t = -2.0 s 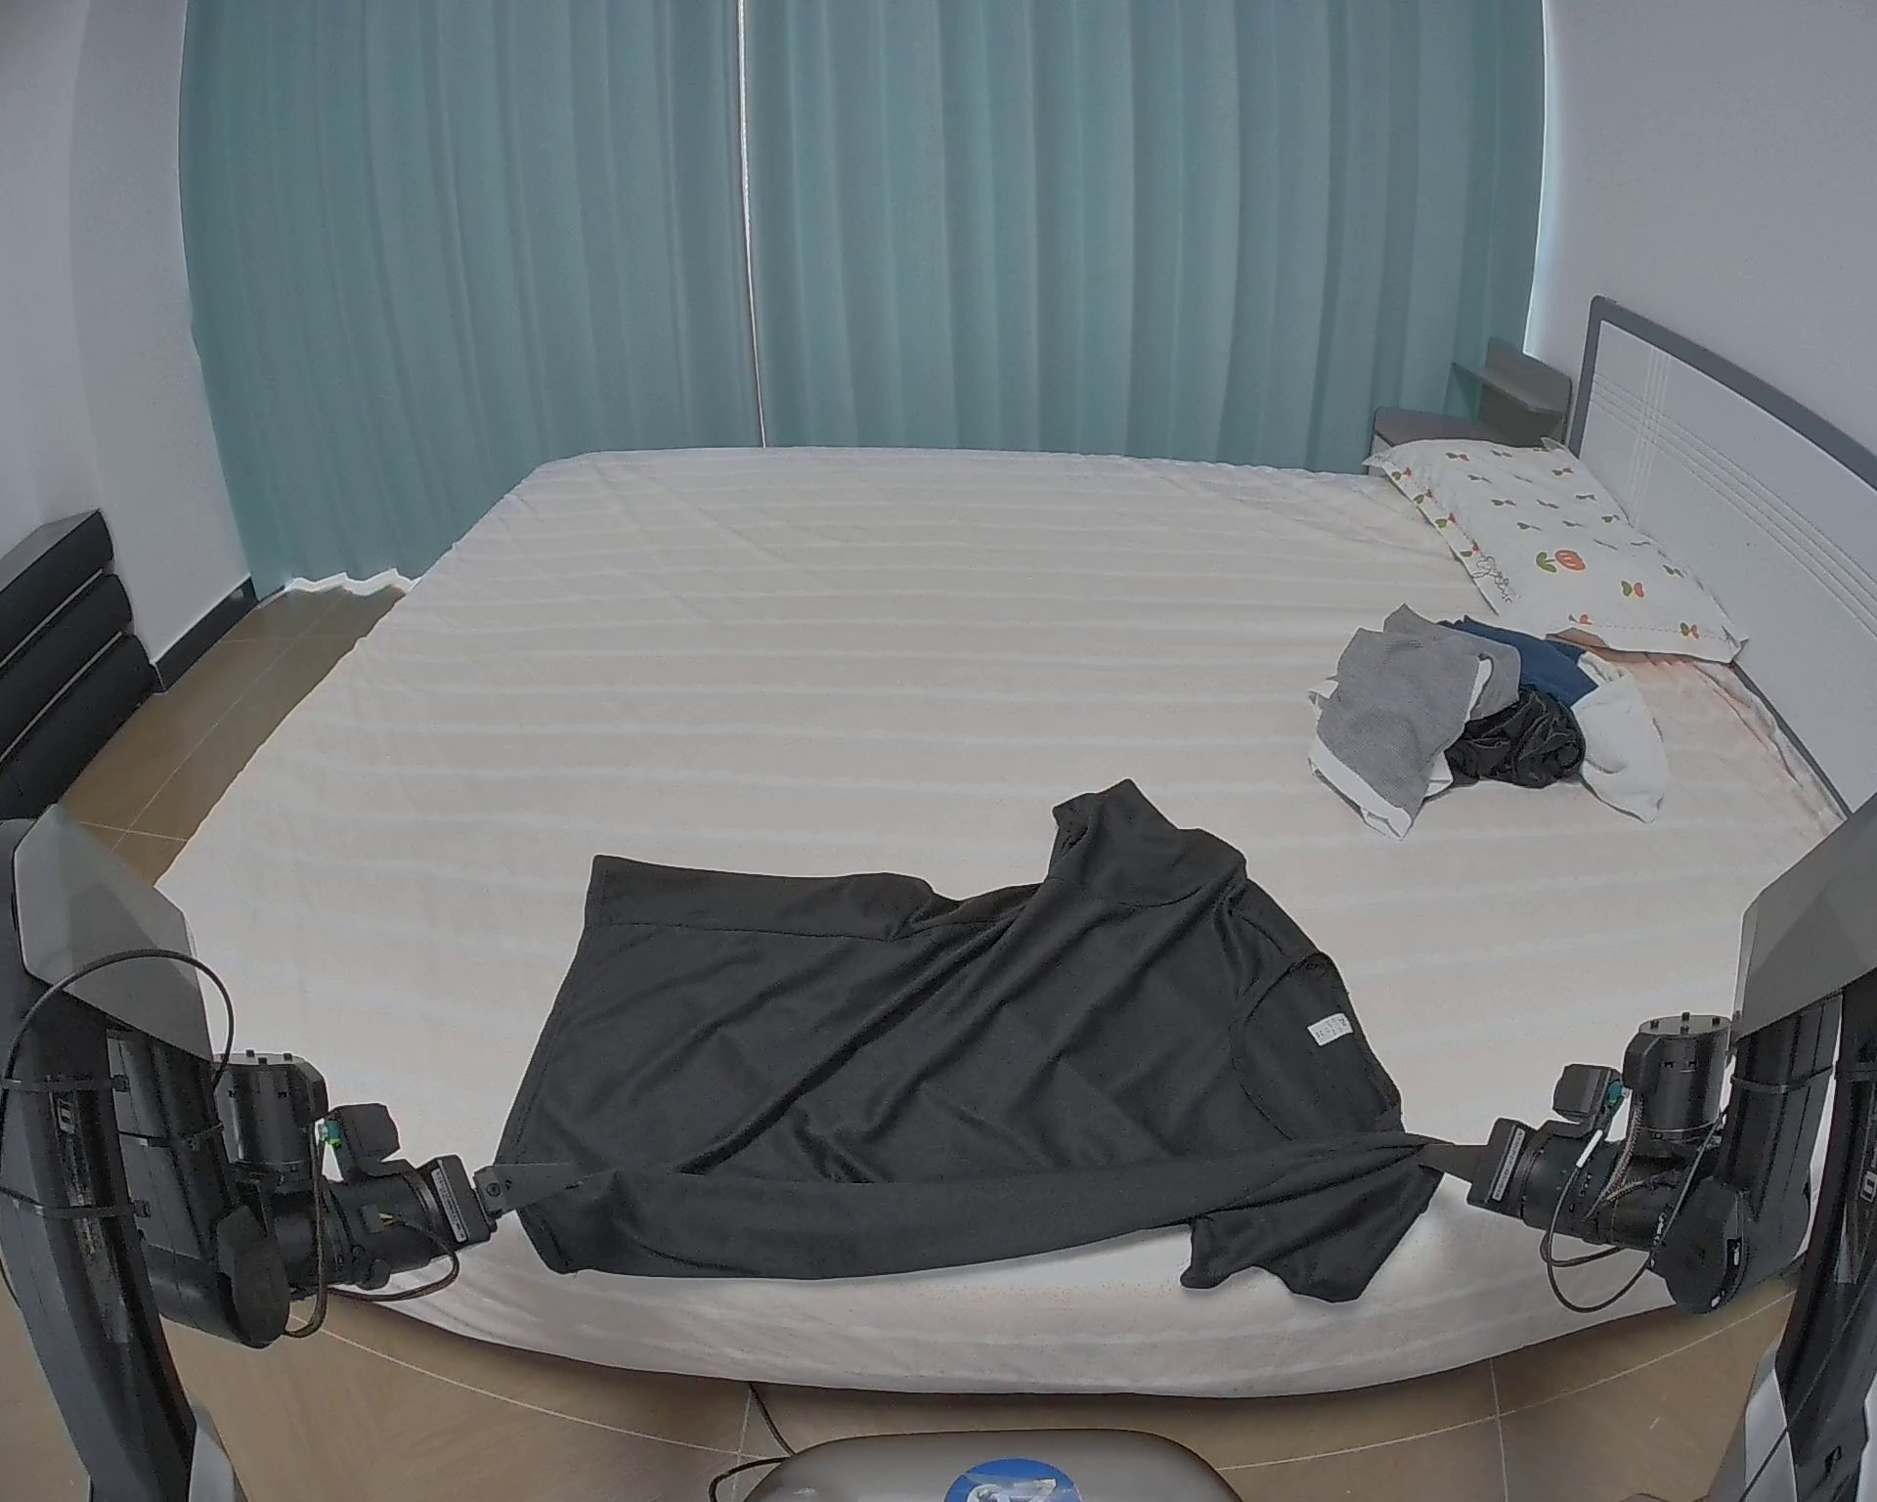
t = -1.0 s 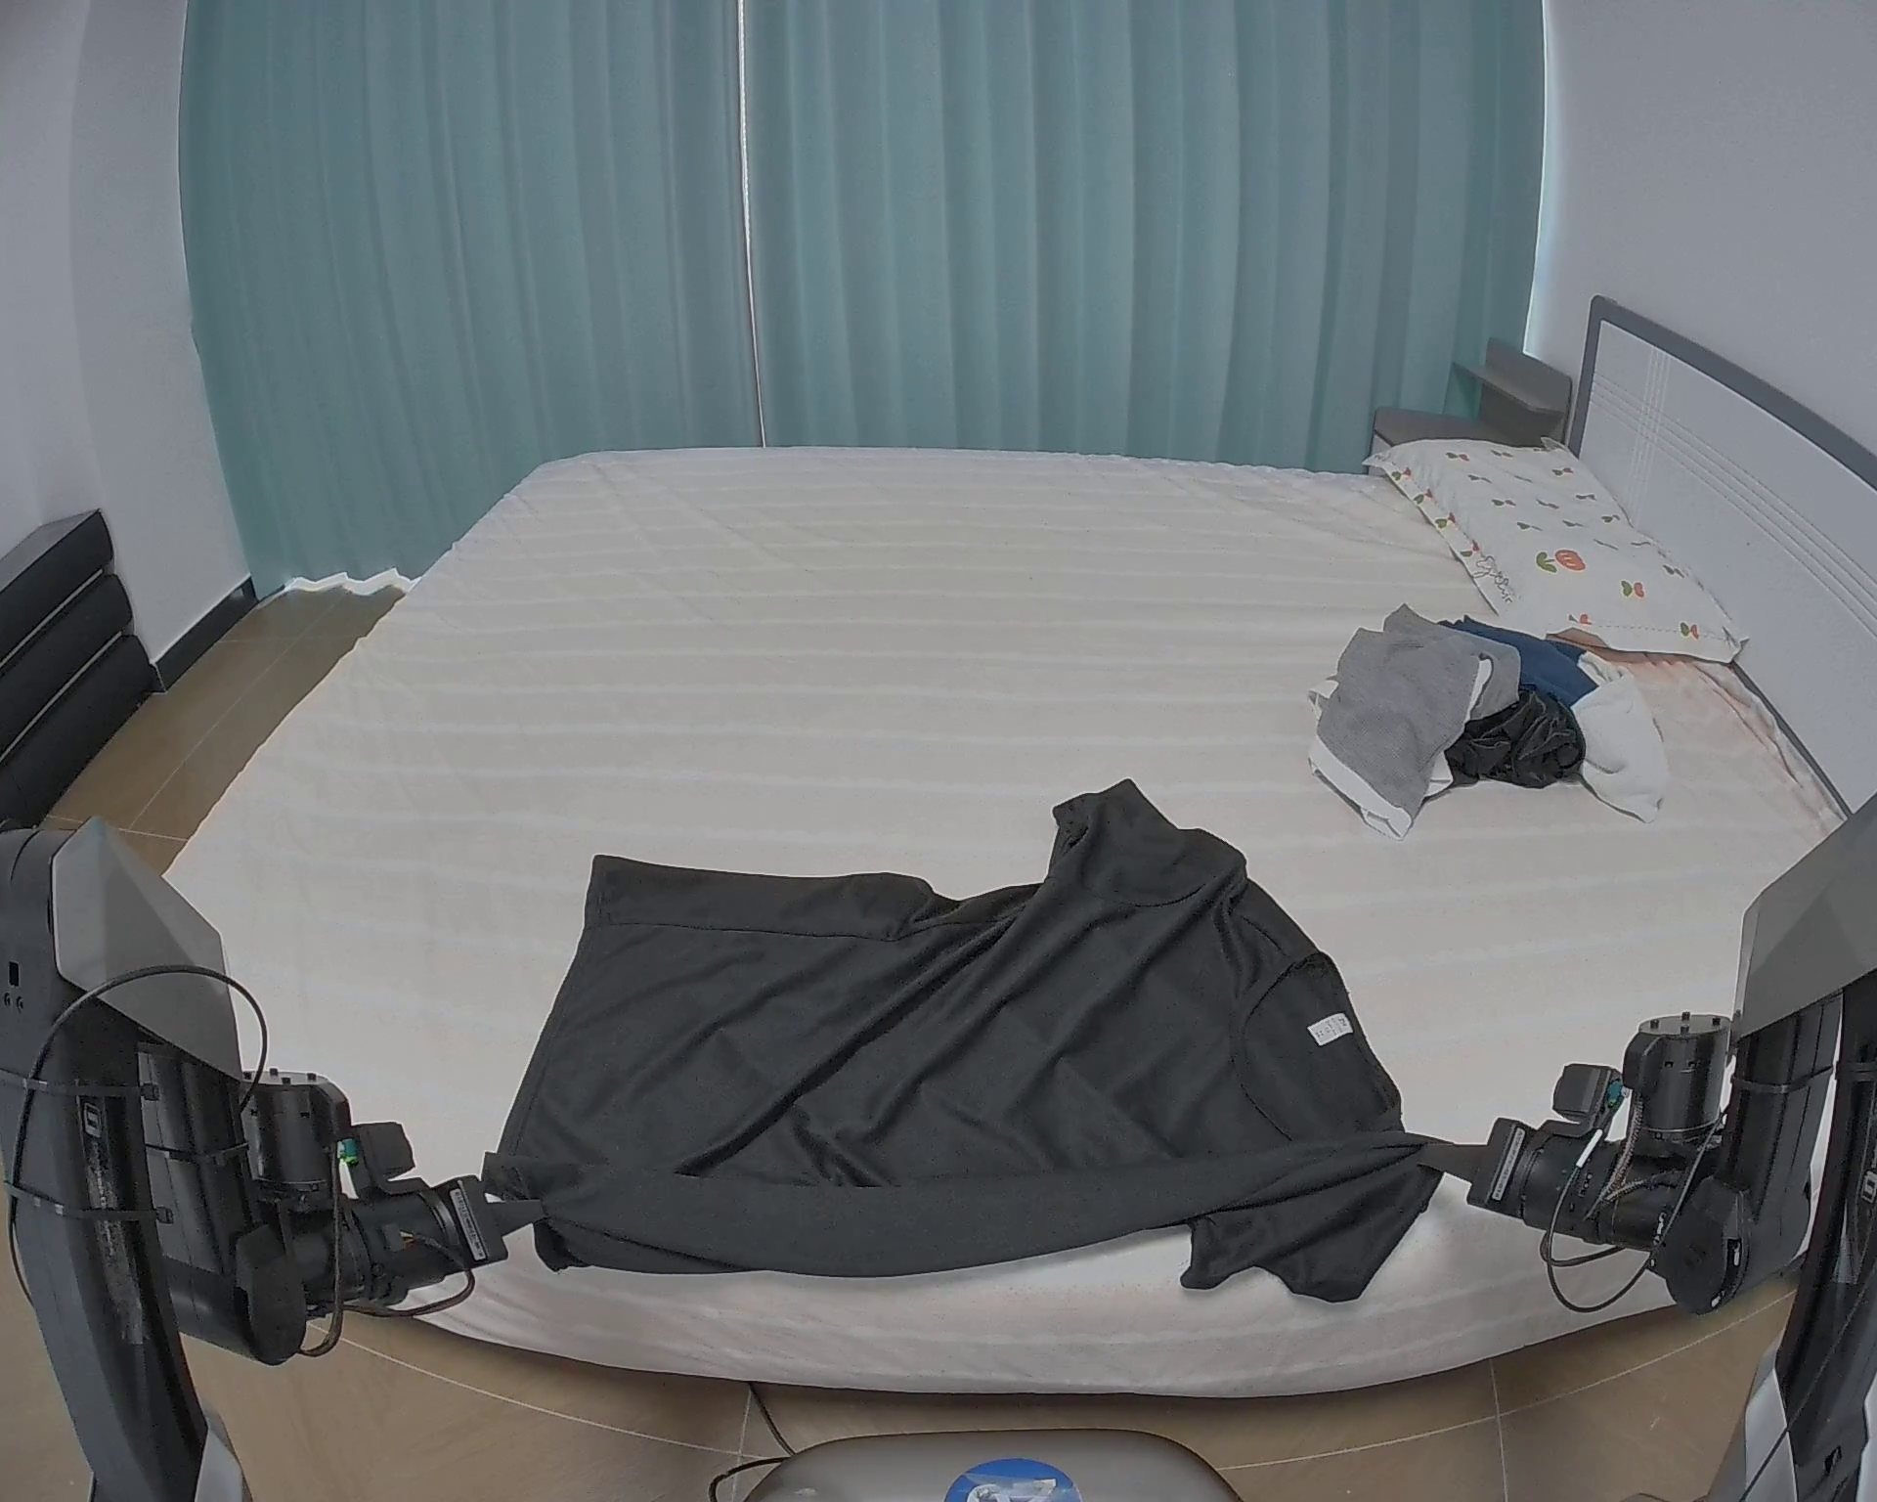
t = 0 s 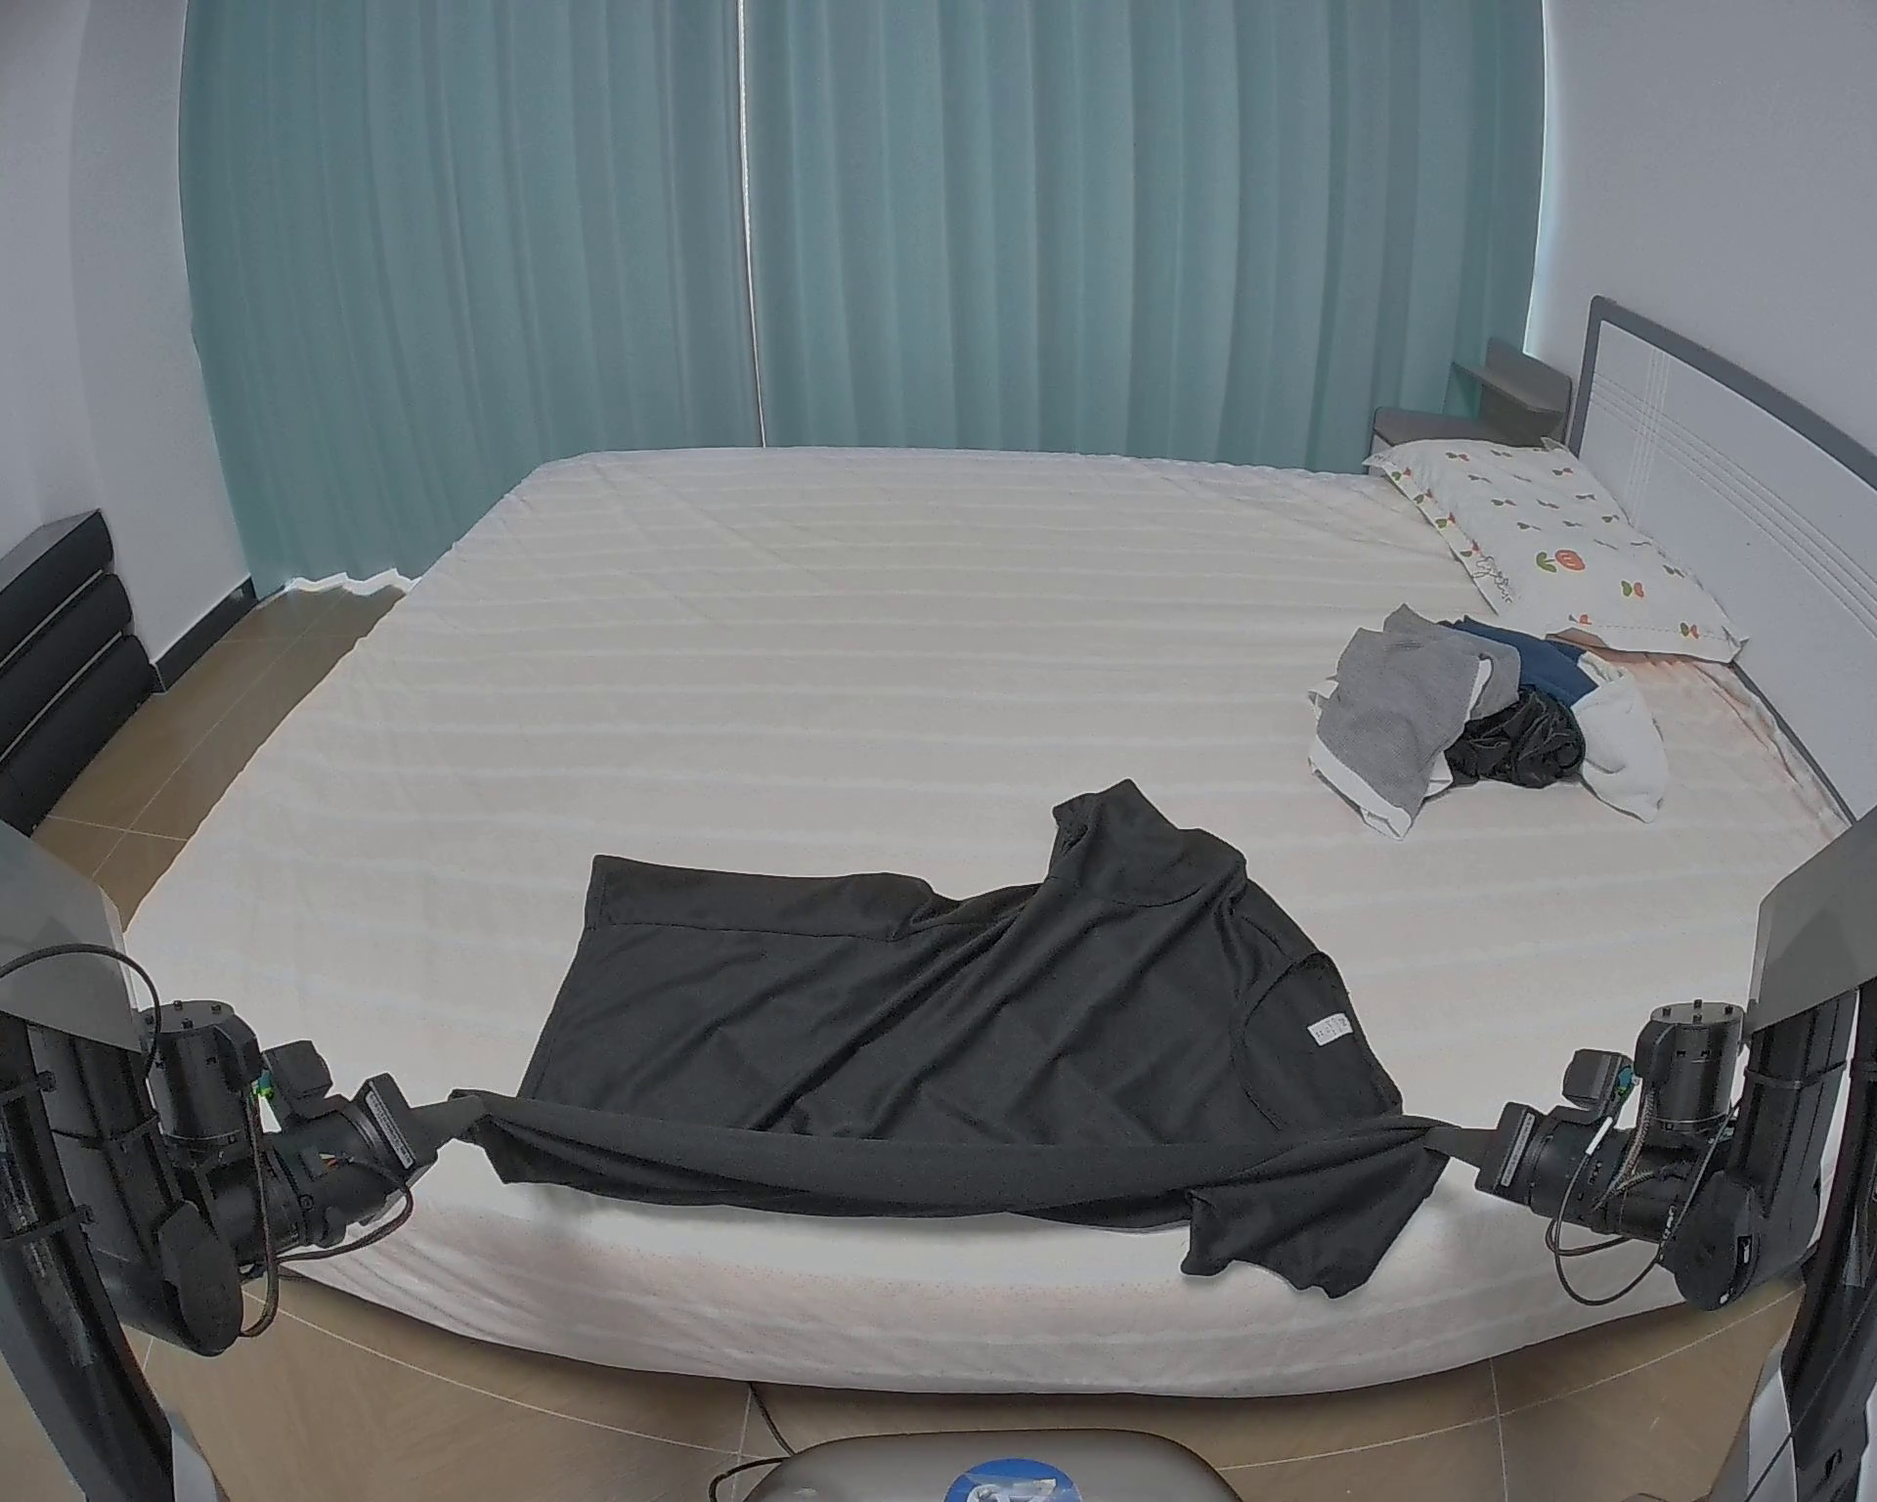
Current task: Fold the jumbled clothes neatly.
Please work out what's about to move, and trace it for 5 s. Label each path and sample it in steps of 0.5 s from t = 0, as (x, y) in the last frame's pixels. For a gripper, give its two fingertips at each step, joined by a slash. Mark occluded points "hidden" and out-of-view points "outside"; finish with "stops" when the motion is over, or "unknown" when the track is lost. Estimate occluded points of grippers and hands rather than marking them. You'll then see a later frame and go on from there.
black T-shirt: (977, 1044) (974, 1056) (974, 1059) (974, 1038) (972, 1033) (970, 1039) (968, 1044) (961, 1044) (959, 1088) (959, 1124) (961, 1126)
robot's left gripper: (476, 1108)/(479, 1104) (481, 1168)/(485, 1165) (454, 1177)/(459, 1176) (418, 1116)/(424, 1114) (434, 1130)/(439, 1128) (464, 1087)/(469, 1084) (509, 1066)/(513, 1062) (529, 1037)/(532, 1032) (546, 1045)/(549, 1040) (521, 1116)/(585, 1040) (483, 1117)/(555, 1033)
robot's right gripper: (1438, 1128)/(1441, 1129) (1438, 1145)/(1442, 1146) (1442, 1162)/(1446, 1162) (1441, 1112)/(1445, 1112) (1438, 1117)/(1442, 1117) (1389, 1062)/(1393, 1063) (1366, 1004)/(1371, 1005) (1352, 1001)/(1356, 1003) (1330, 1034)/(1335, 1036) (1295, 1031)/(1374, 1064) (1356, 1011)/(1432, 1055)

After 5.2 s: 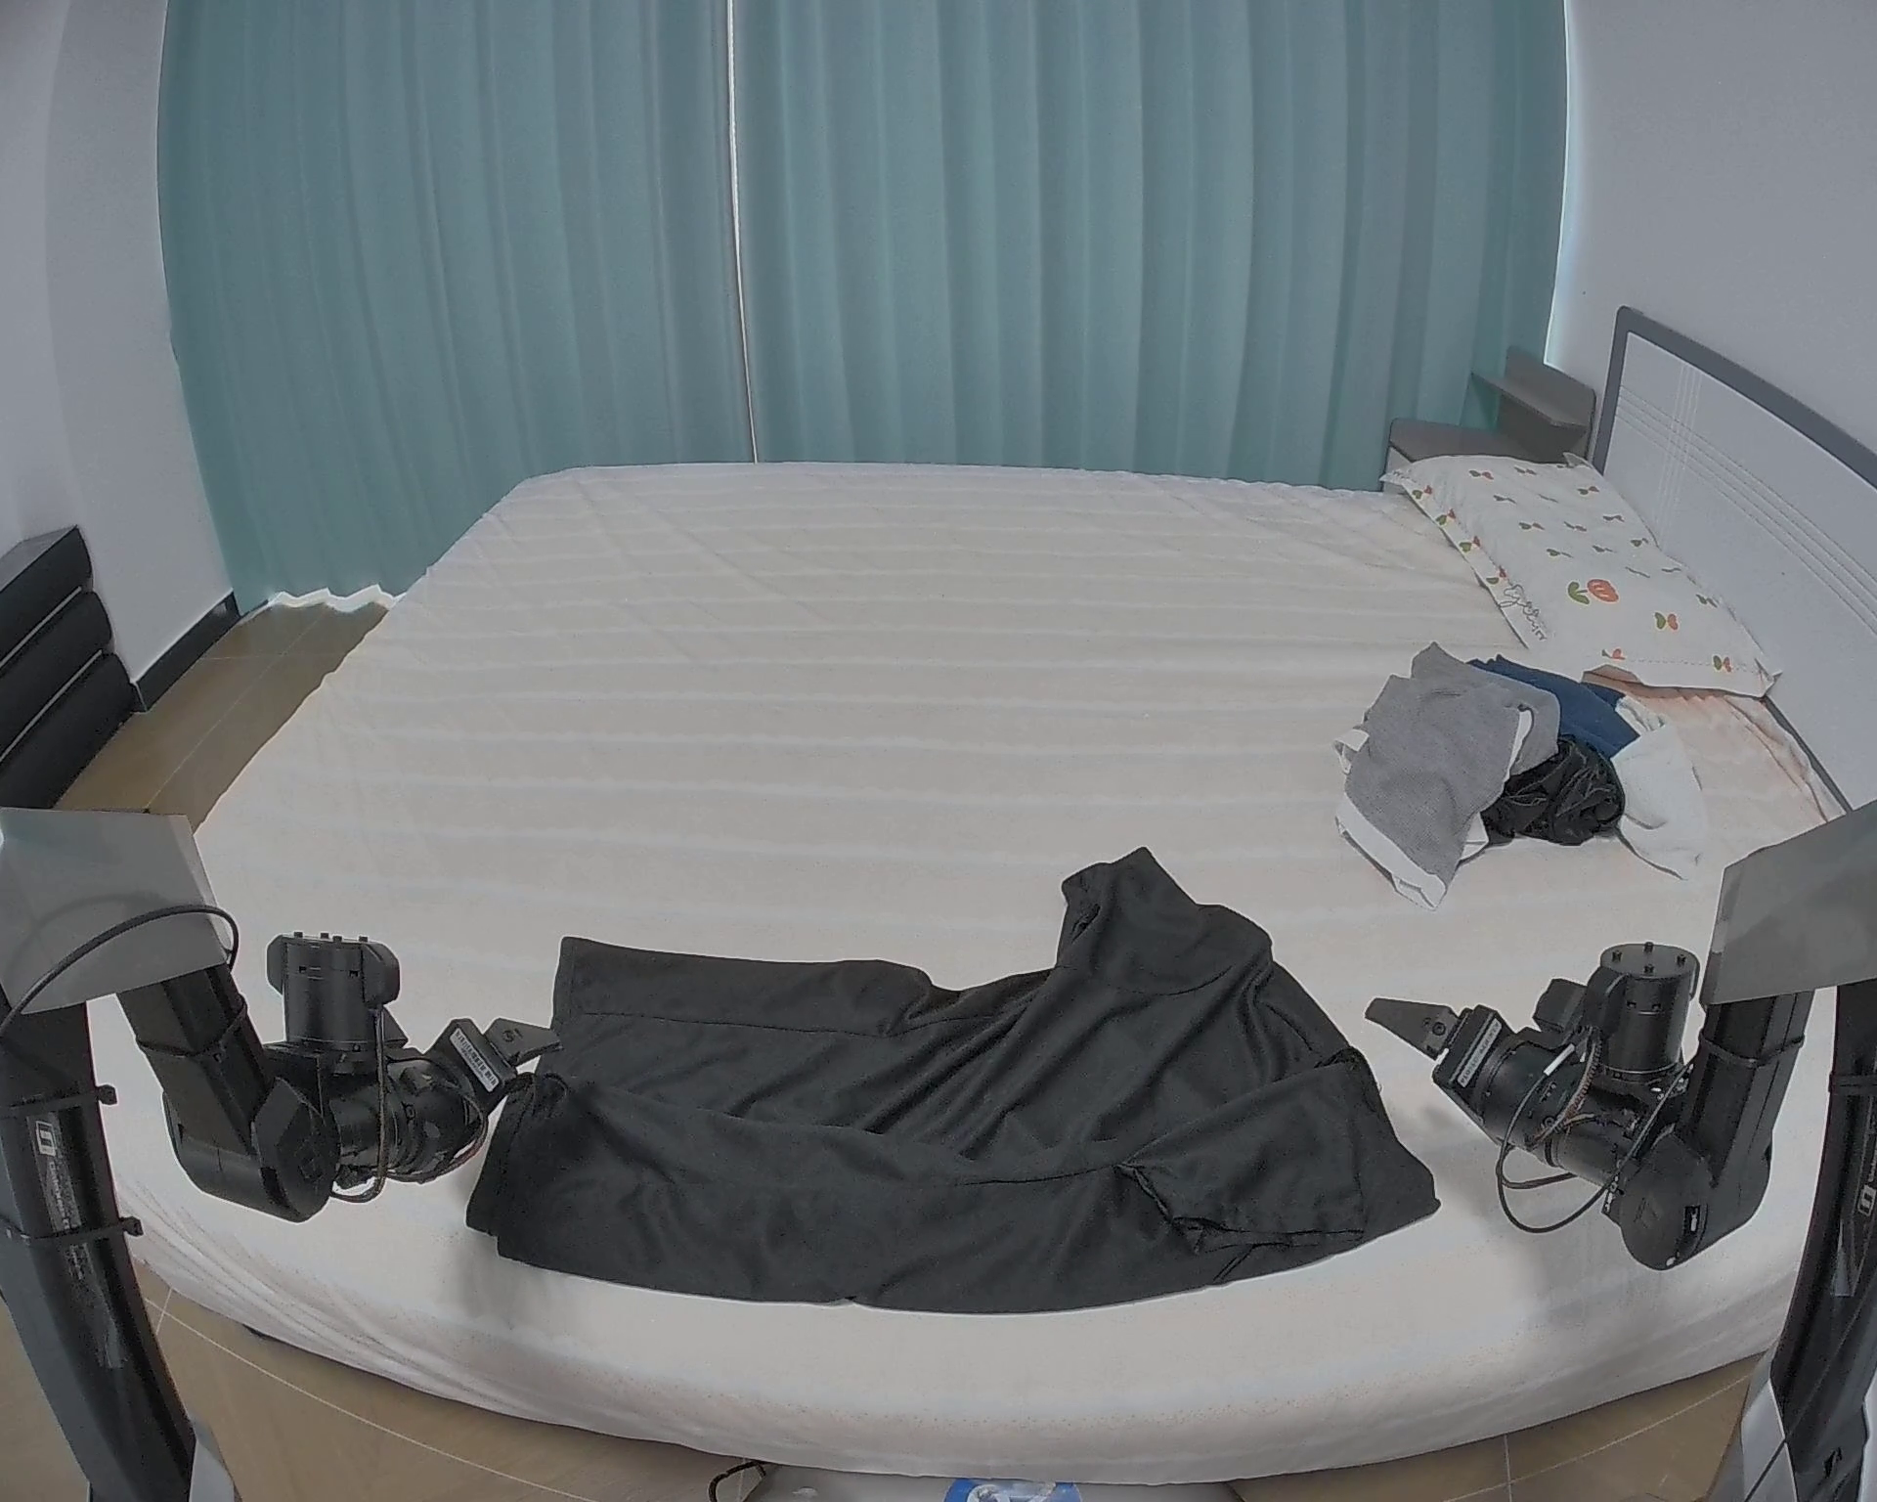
black T-shirt: (962, 1126) (984, 1126) (1002, 1145) (997, 1173) (997, 1172) (997, 1171) (997, 1169) (996, 1163) stops
robot's left gripper: (479, 1124)/(552, 1040) (477, 1131)/(549, 1048) (479, 1134)/(553, 1051) (500, 1093)/(575, 1009) (561, 1004)/(650, 952) (572, 1042)/(664, 1007) (606, 1032)/(617, 1028) (577, 971)/(581, 967) (555, 968)/(559, 963) (539, 963)/(543, 959) (530, 961)/(533, 957)
robot's right gripper: (1381, 1000)/(1443, 1064) (1385, 1030)/(1447, 1094) (1381, 1033)/(1444, 1096) (1380, 1031)/(1444, 1094) (1377, 1039)/(1443, 1098) (1357, 1065)/(1426, 1120) (1361, 1063)/(1430, 1119) (1350, 1035)/(1423, 1082) (1303, 979)/(1386, 1016) (1259, 909)/(1344, 945) (1244, 914)/(1313, 943)

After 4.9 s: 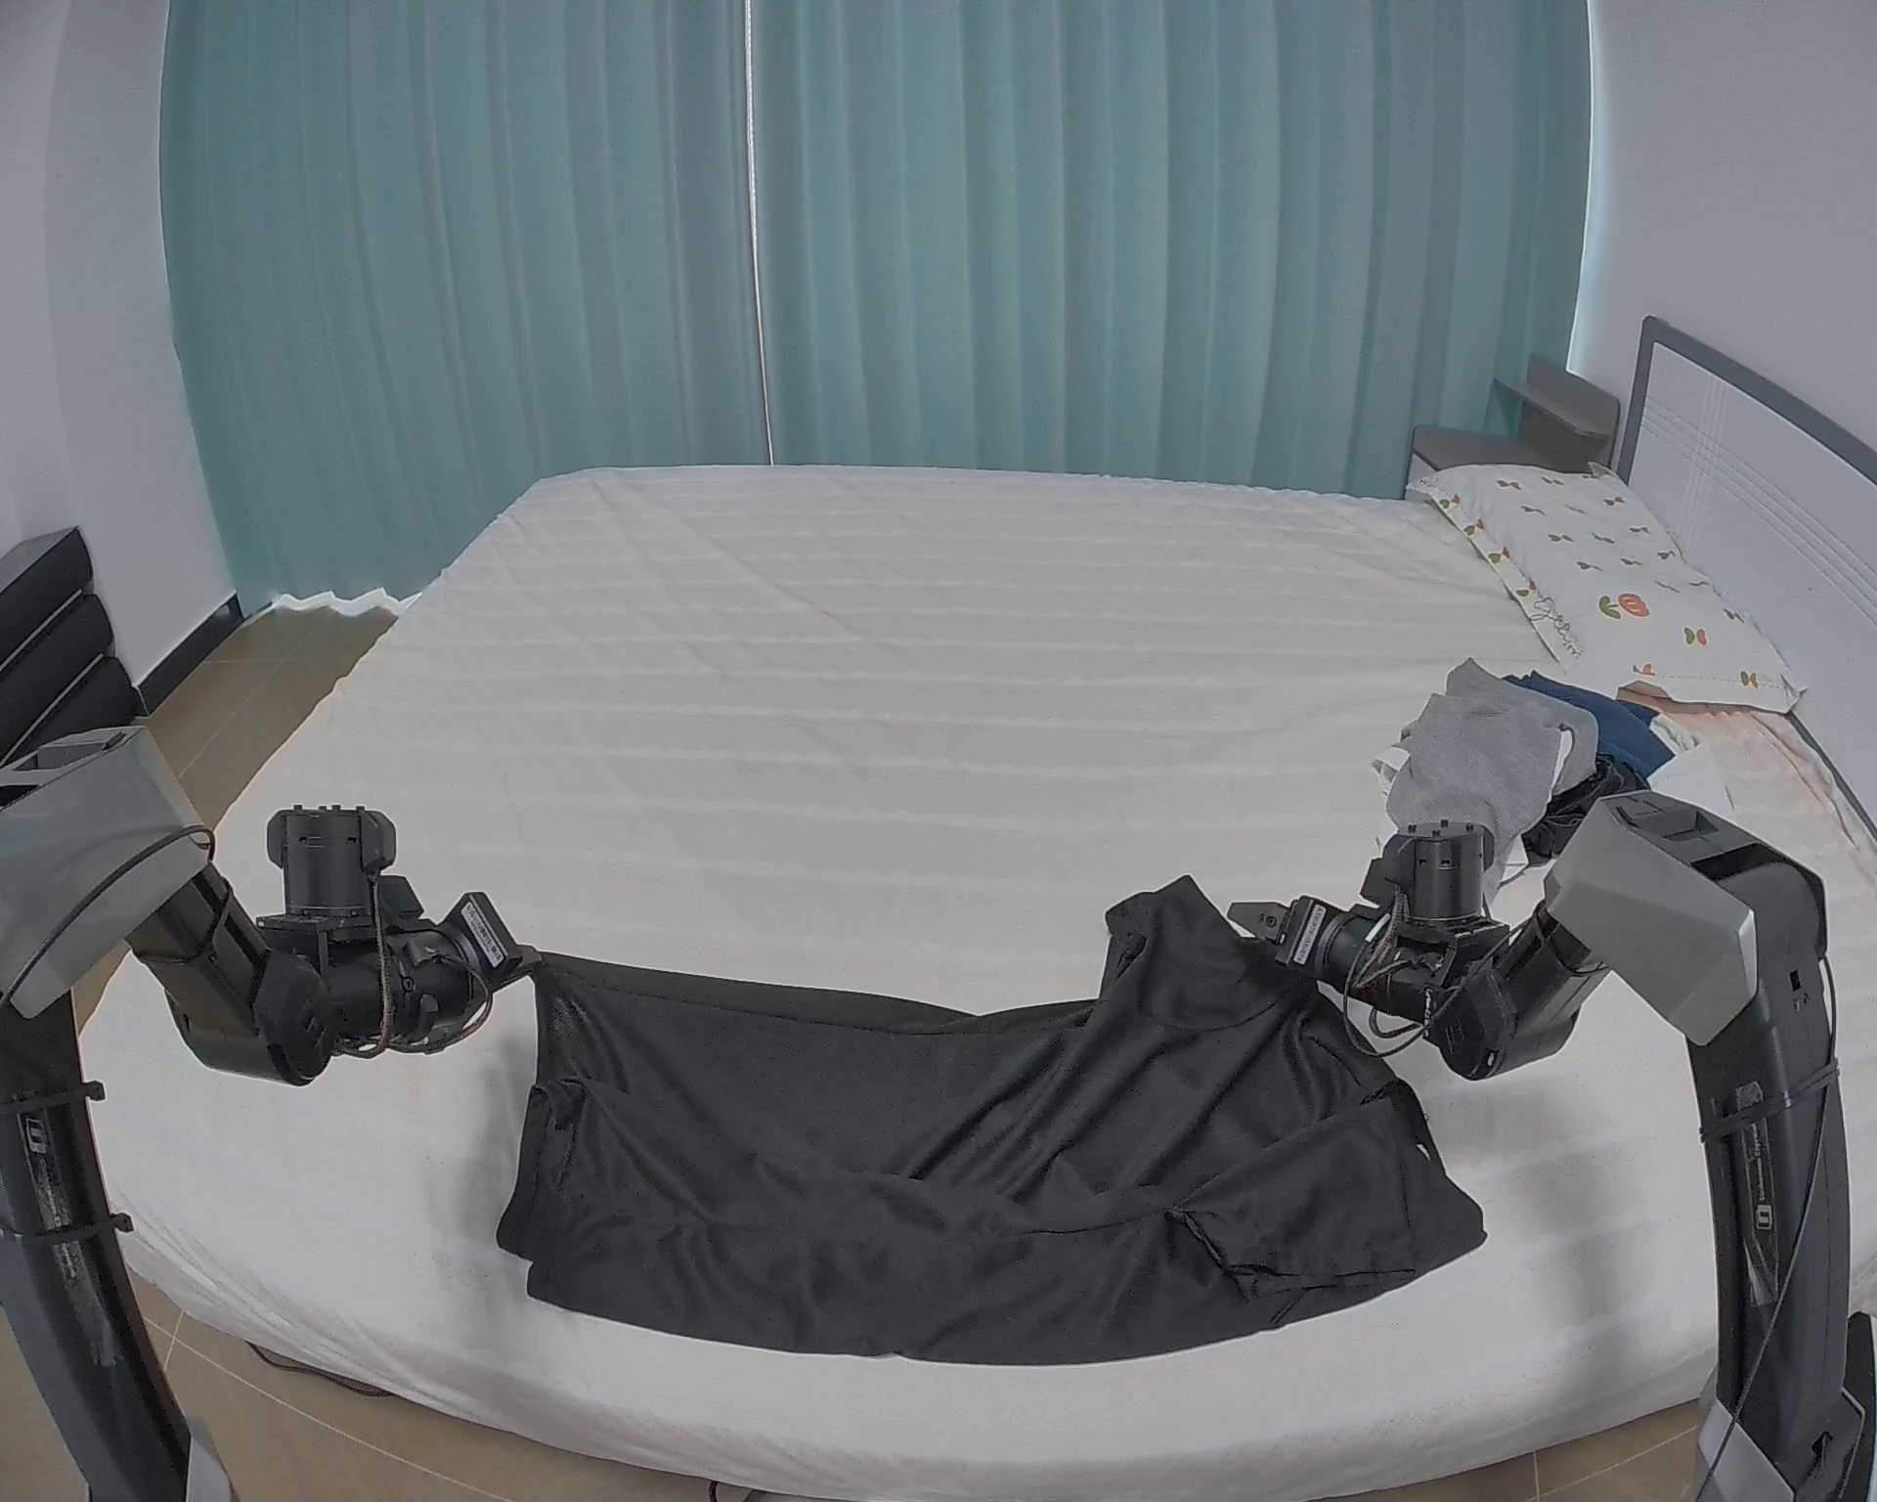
black T-shirt: (985, 1153) (985, 1153) (982, 1150) (982, 1150) (982, 1150) (974, 1135) (965, 1115) (965, 1116) (965, 1117) (968, 1145) (974, 1176)
robot's left gripper: (531, 960)/(535, 956) (527, 961)/(531, 956) (522, 960)/(526, 956) (523, 966)/(527, 962) (522, 965)/(526, 961) (497, 938)/(501, 933) (481, 902)/(484, 897) (472, 890)/(475, 885) (474, 906)/(477, 901) (483, 980)/(487, 977) (474, 1052)/(478, 1051)
robot's right gripper: (1238, 903)/(1322, 940) (1291, 915)/(1295, 918) (1271, 909)/(1313, 926) (1215, 915)/(1302, 943) (1277, 912)/(1282, 914) (1308, 871)/(1312, 873) (1355, 859)/(1359, 861) (1367, 864)/(1370, 867) (1368, 874)/(1371, 877) (1374, 922)/(1377, 925) (1377, 1016)/(1381, 1018)

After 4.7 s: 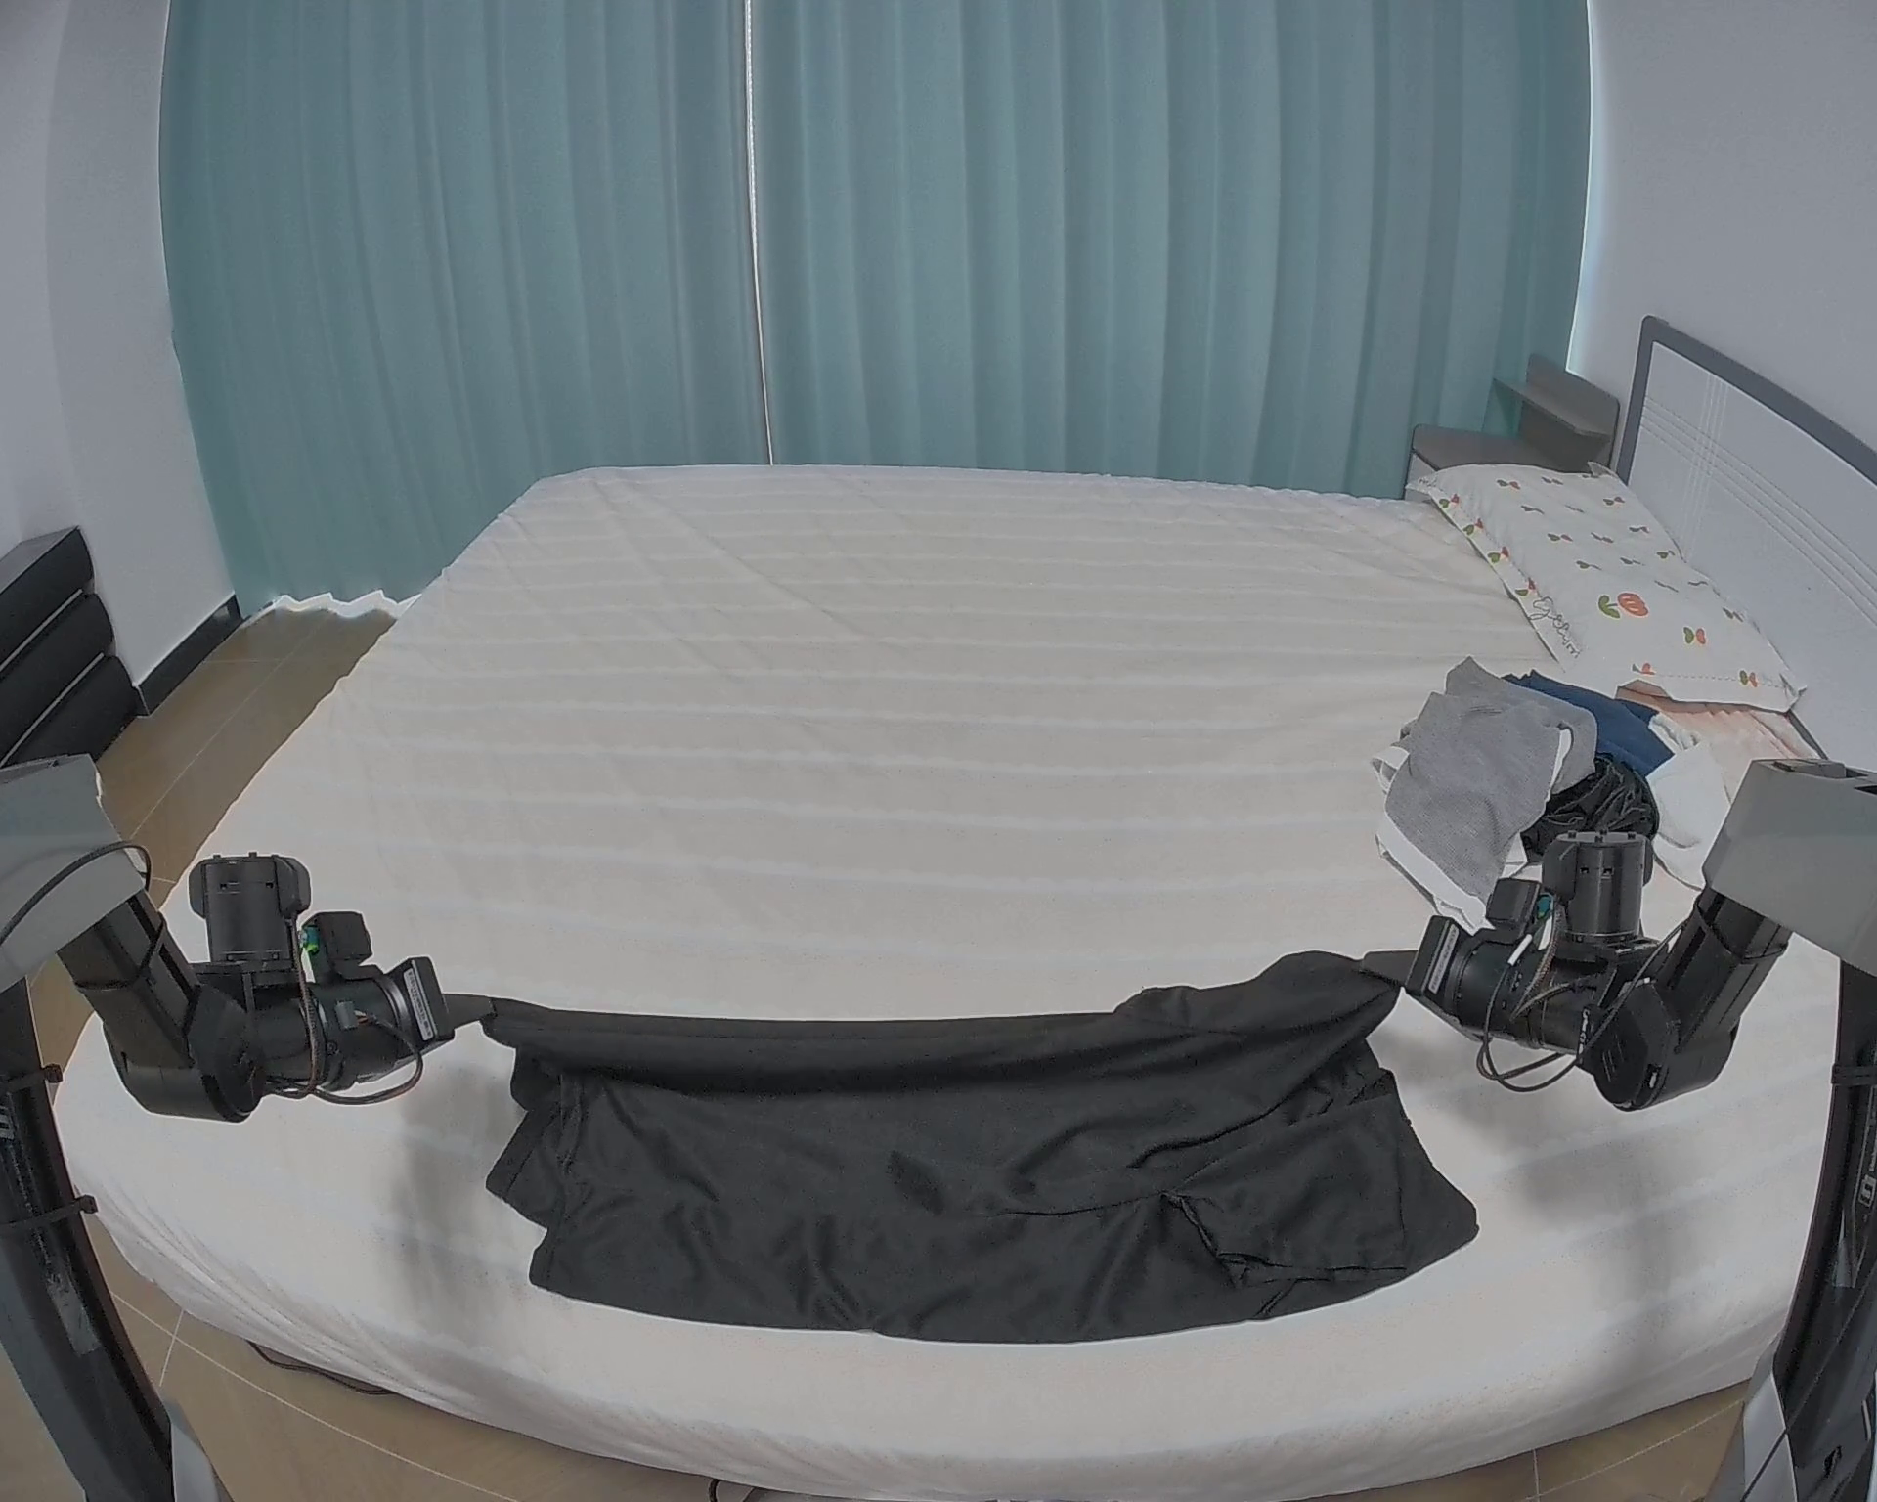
black T-shirt: (971, 1159) (977, 1188) (981, 1192) (982, 1194) (982, 1180) (980, 1148) (977, 1111) stops
robot's left gripper: (483, 1008)/(487, 1006) (476, 1099)/(481, 1099) (483, 1130)/(489, 1130) (443, 1123)/(527, 1116) (452, 1117)/(530, 1061) (476, 1140)/(551, 1070) (521, 1169)/(609, 1093) (545, 1169)/(638, 1103) (570, 1170)/(614, 1149) (538, 1163)/(543, 1160) (509, 1140)/(514, 1137)
robot's right gripper: (1374, 956)/(1378, 958) (1379, 1049)/(1383, 1050) (1377, 1104)/(1382, 1105) (1355, 1058)/(1429, 1098) (1371, 1044)/(1438, 1117) (1359, 1079)/(1424, 1145) (1351, 1094)/(1417, 1162) (1348, 1096)/(1414, 1164) (1347, 1097)/(1414, 1165) (1349, 1108)/(1416, 1176) (1339, 1123)/(1409, 1190)

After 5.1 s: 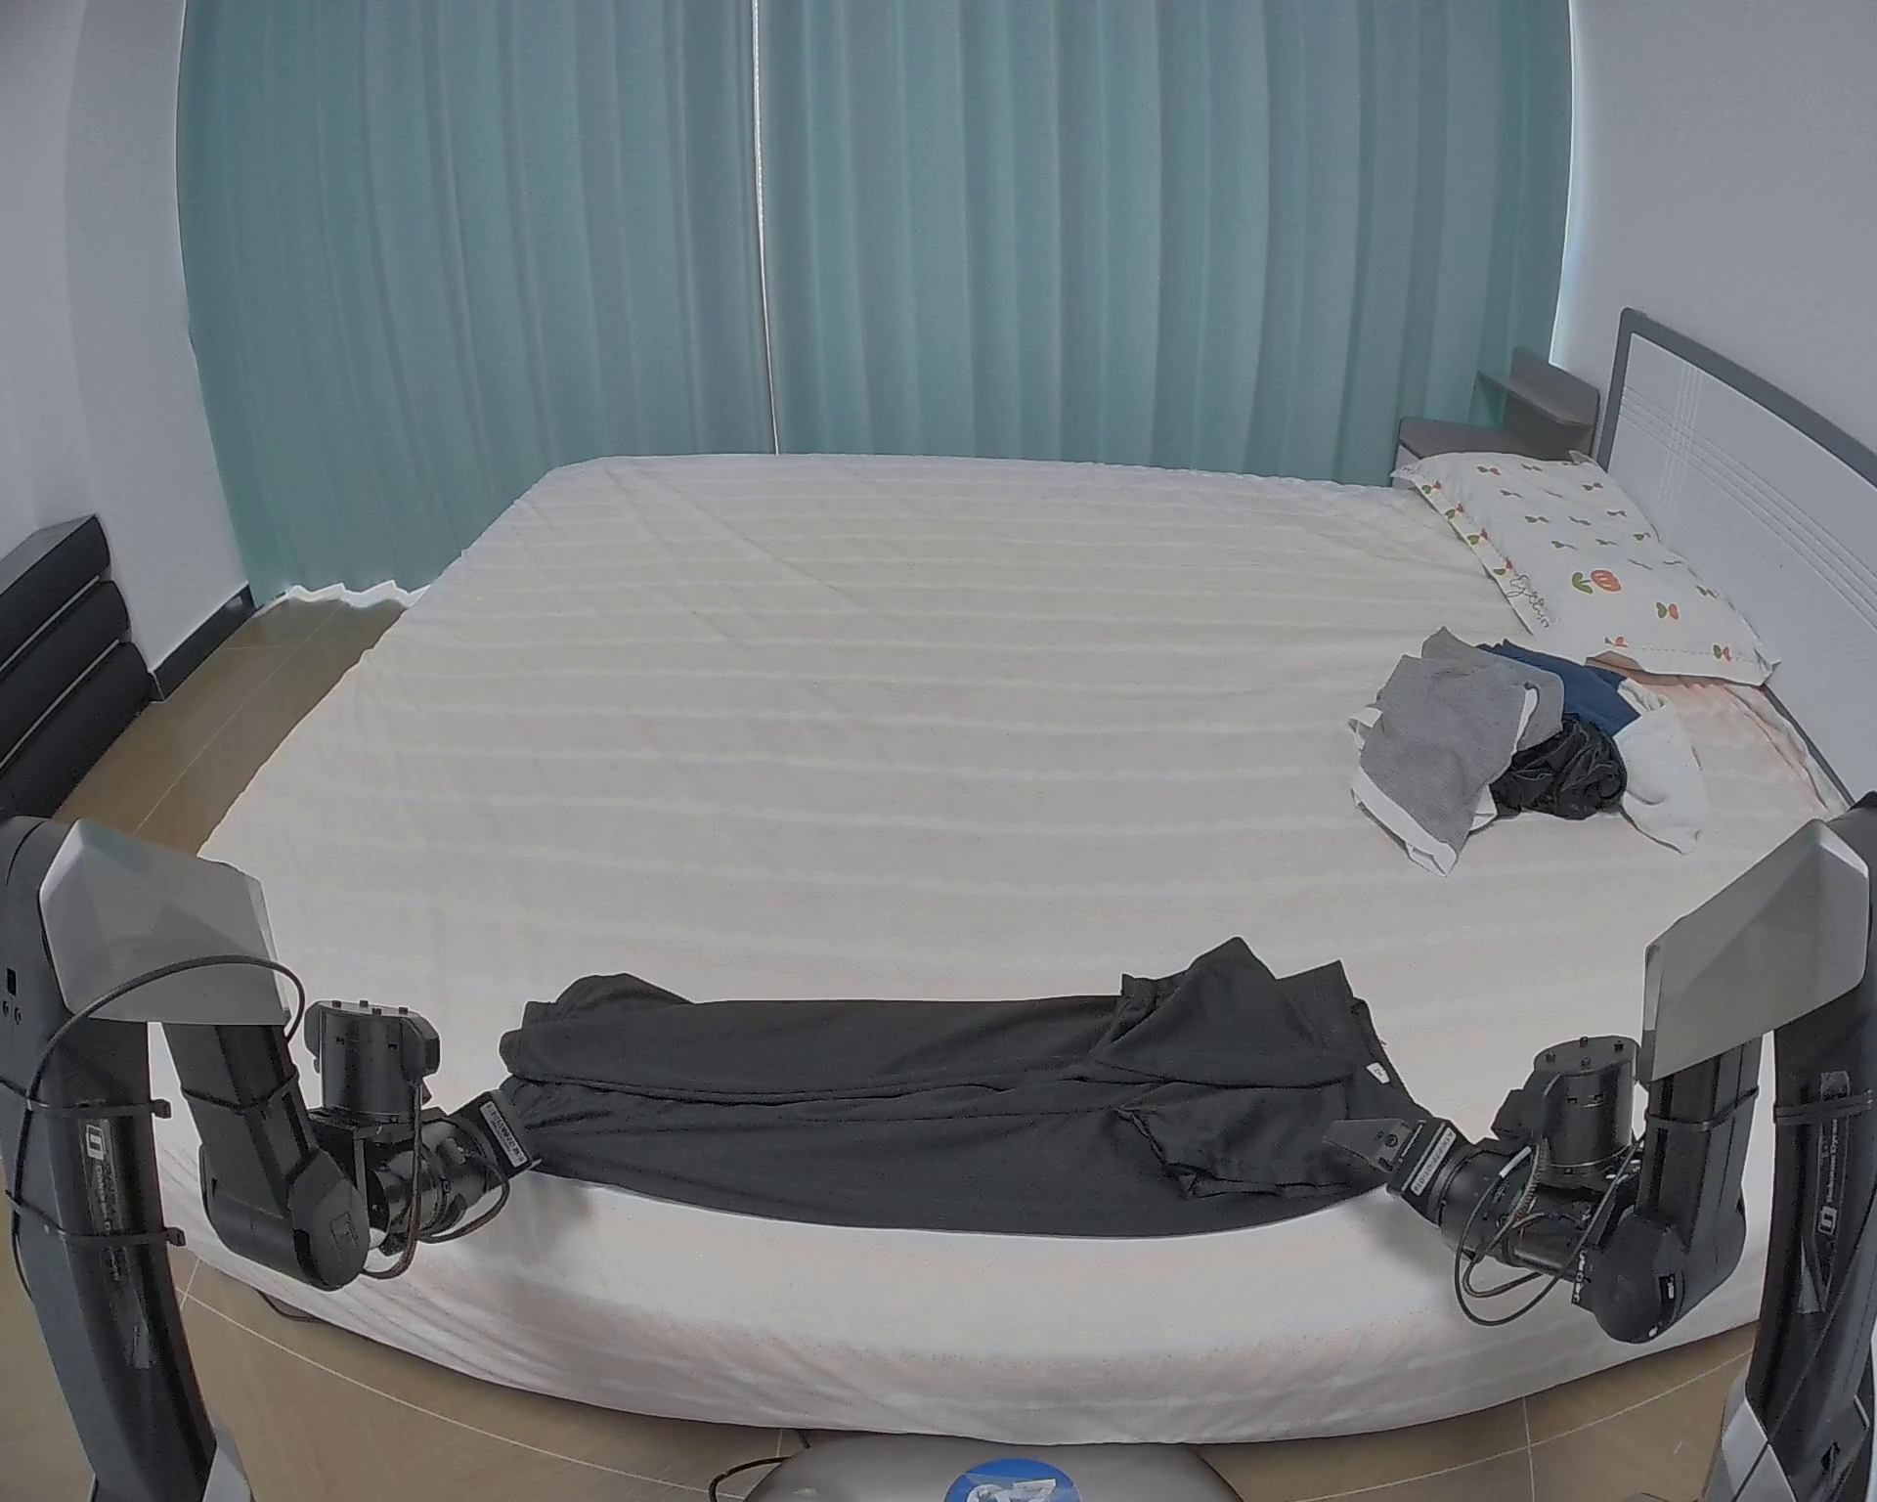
black T-shirt: (971, 1103) (971, 1103) (971, 1106) (967, 1121) (966, 1132) stops
robot's left gripper: (507, 1139)/(512, 1136) (509, 1138)/(514, 1135) (504, 1135)/(509, 1132) (486, 1155)/(491, 1152) (477, 1192)/(497, 1185) (395, 1176)/(503, 1147) (435, 1086)/(510, 1009) (466, 1097)/(540, 1021) (501, 1074)/(506, 1070) (484, 1111)/(526, 1072) (448, 1026)/(515, 938)
robot's right gripper: (1337, 1123)/(1409, 1189) (1317, 1116)/(1379, 1170) (1341, 1164)/(1346, 1168) (1357, 1192)/(1362, 1195) (1358, 1216)/(1365, 1219) (1352, 1131)/(1440, 1183) (1394, 1059)/(1469, 1123) stops

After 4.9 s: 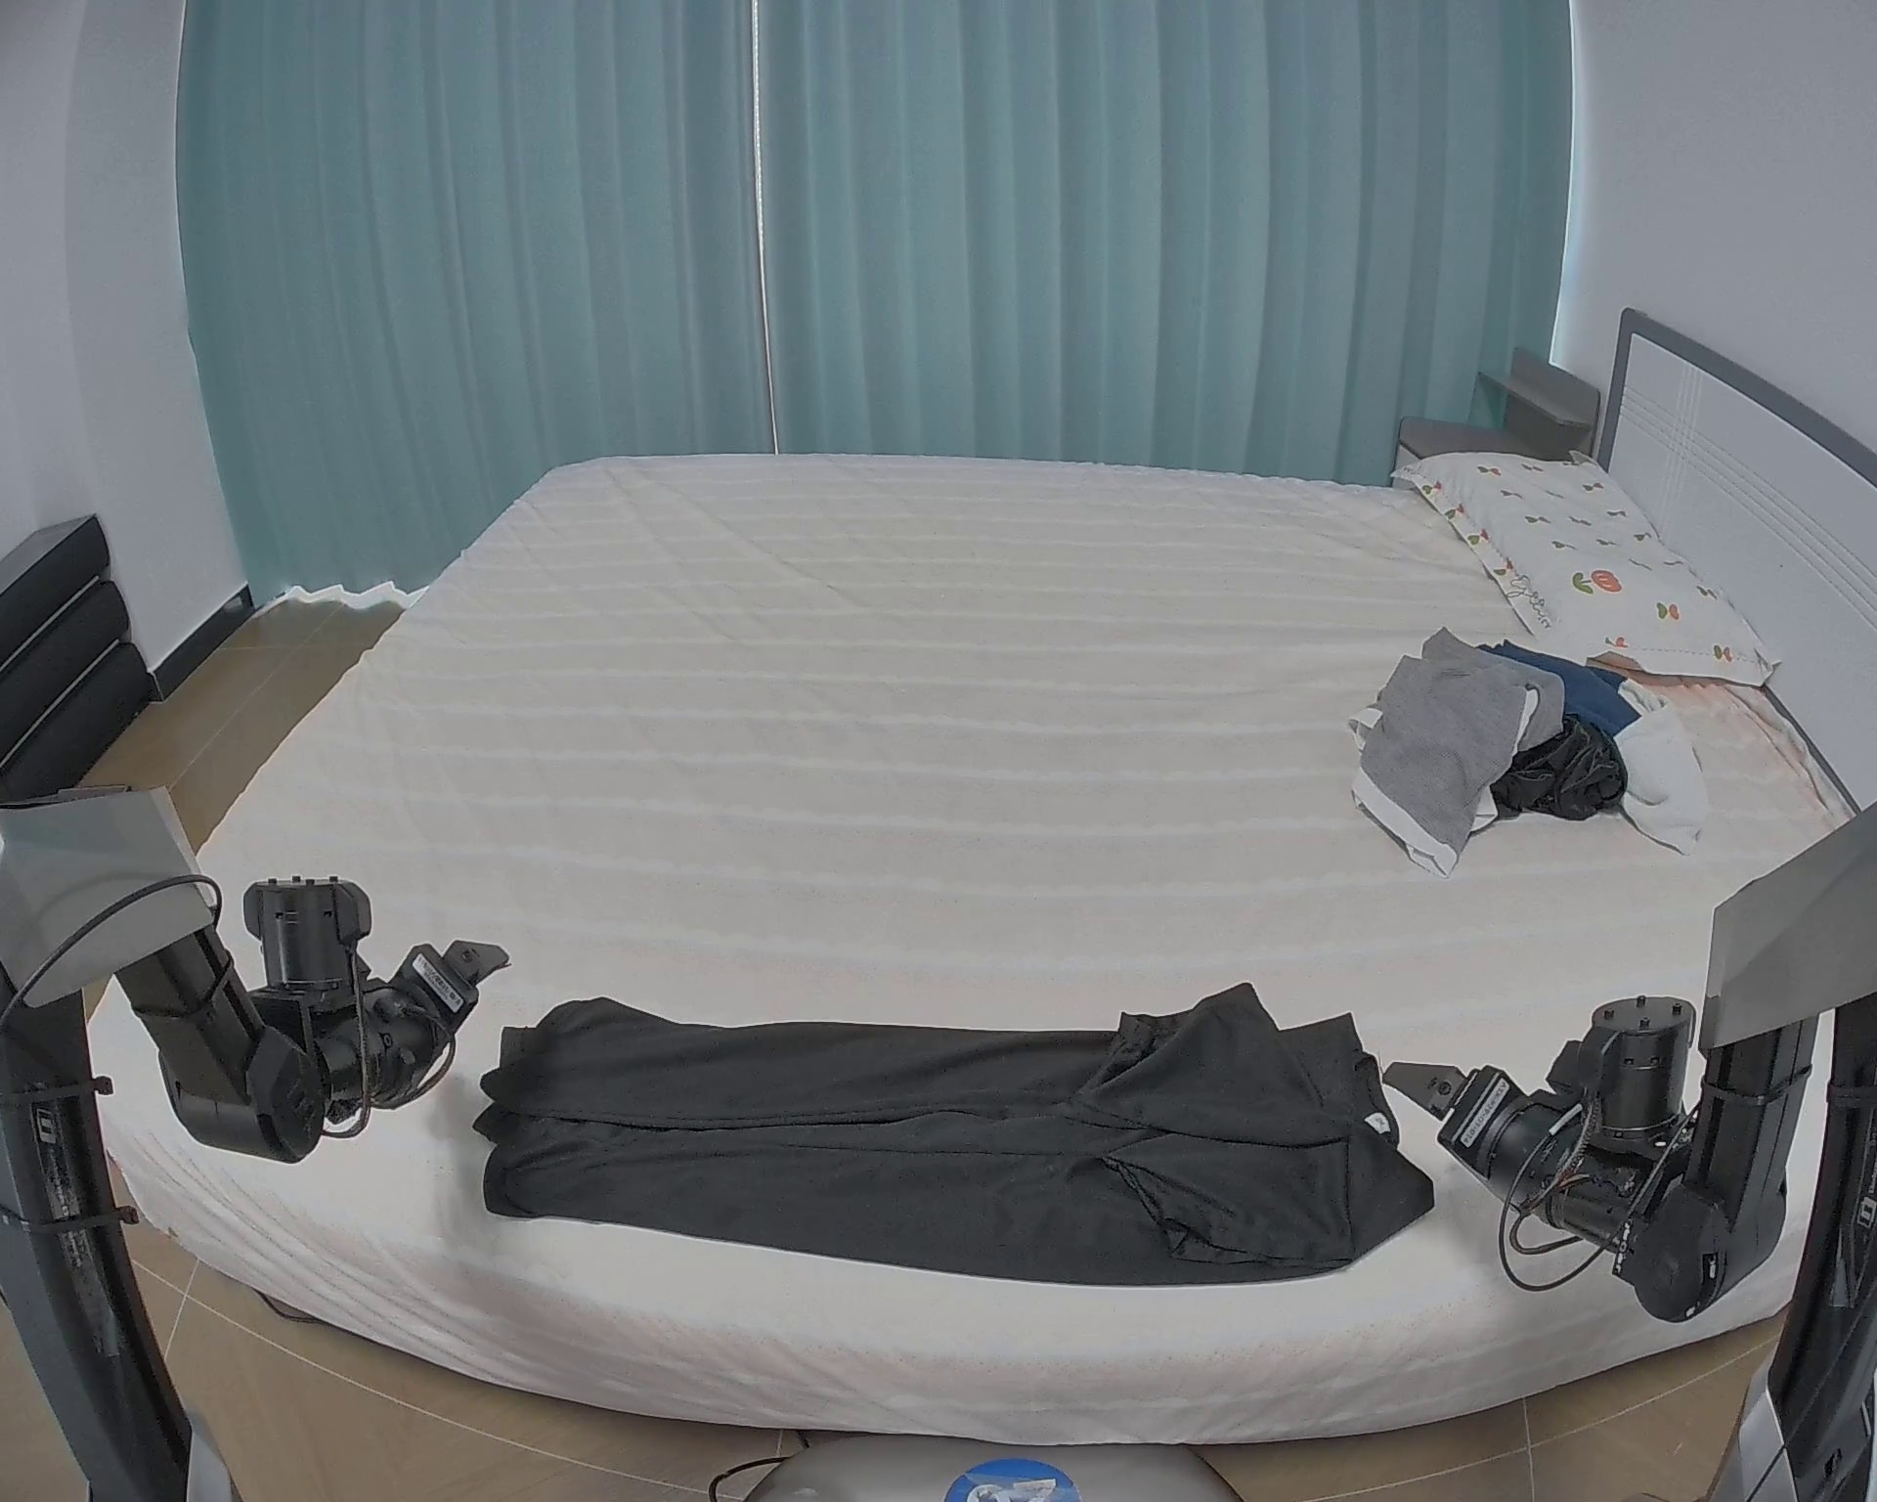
black T-shirt: (968, 1141) (968, 1138) (993, 1158) (1018, 1178) (1024, 1192) stops
robot's left gripper: (437, 1043)/(502, 954) (495, 1023)/(567, 939) (493, 1037)/(564, 953) (520, 1045)/(594, 963) (555, 1055)/(640, 988) (581, 1082)/(665, 1020) (599, 1044)/(604, 1040) (569, 1041)/(574, 1037) (551, 1040)/(556, 1036) (545, 1041)/(549, 1037) (524, 1066)/(574, 1024)

